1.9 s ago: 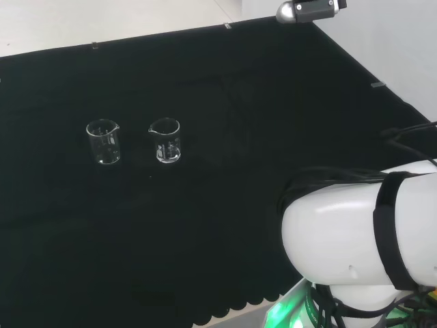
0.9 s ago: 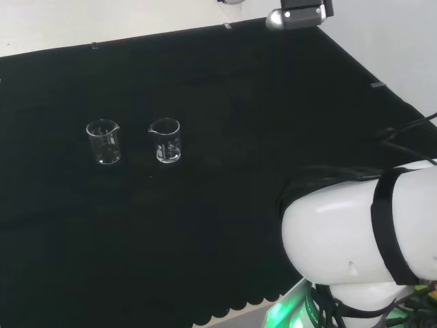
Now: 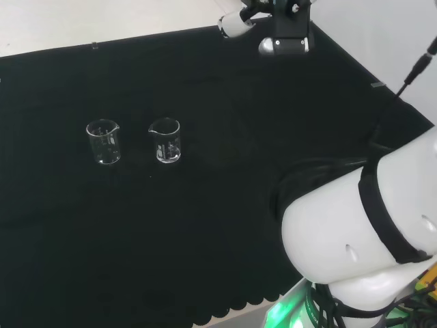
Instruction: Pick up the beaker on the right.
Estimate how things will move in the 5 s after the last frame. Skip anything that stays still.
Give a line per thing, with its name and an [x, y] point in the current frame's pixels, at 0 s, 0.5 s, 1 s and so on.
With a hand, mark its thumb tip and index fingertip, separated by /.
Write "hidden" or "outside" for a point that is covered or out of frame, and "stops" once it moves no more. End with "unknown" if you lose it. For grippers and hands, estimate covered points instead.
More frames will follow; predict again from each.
black and white robot hand: [221, 25]/[227, 0] [225, 41]/[231, 12] [228, 54]/[230, 26] [225, 63]/[229, 35] [218, 74]/[220, 46] [210, 84]/[211, 57] [203, 94]/[201, 66] [206, 109]/[200, 79] [203, 114]/[196, 83] [198, 118]/[193, 86] [196, 128]/[191, 95]

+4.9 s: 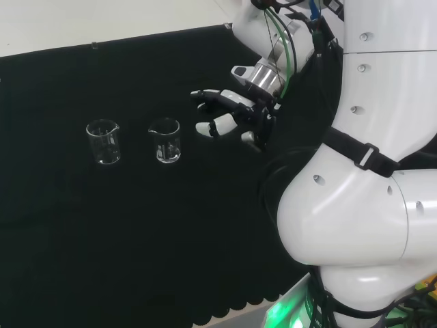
black and white robot hand: [197, 127]/[192, 94] [189, 133]/[183, 98] [187, 137]/[182, 102] [181, 140]/[175, 107] [178, 140]/[173, 107] [177, 139]/[174, 106] [172, 142]/[169, 109] [170, 144]/[163, 111] [167, 145]/[160, 111] [164, 144]/[157, 111] [168, 141]/[159, 110]

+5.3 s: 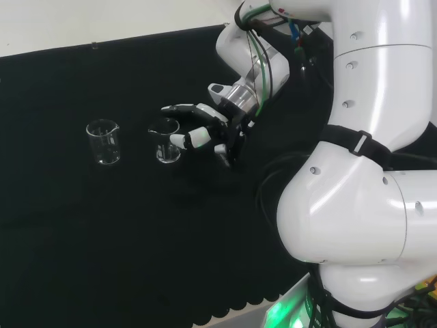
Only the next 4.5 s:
glass beaker with clear liquid: [166, 140] [164, 141] [164, 141] [164, 142] [166, 140] [169, 134] [167, 131] [166, 124] [166, 121] [167, 119]
black and white robot hand: [171, 138]/[162, 110] [161, 145]/[152, 116] [158, 147]/[150, 121] [155, 147]/[153, 124] [154, 144]/[157, 123] [156, 137]/[159, 118] [154, 133]/[157, 113] [155, 127]/[157, 106] [155, 124]/[156, 102] [156, 123]/[157, 101]

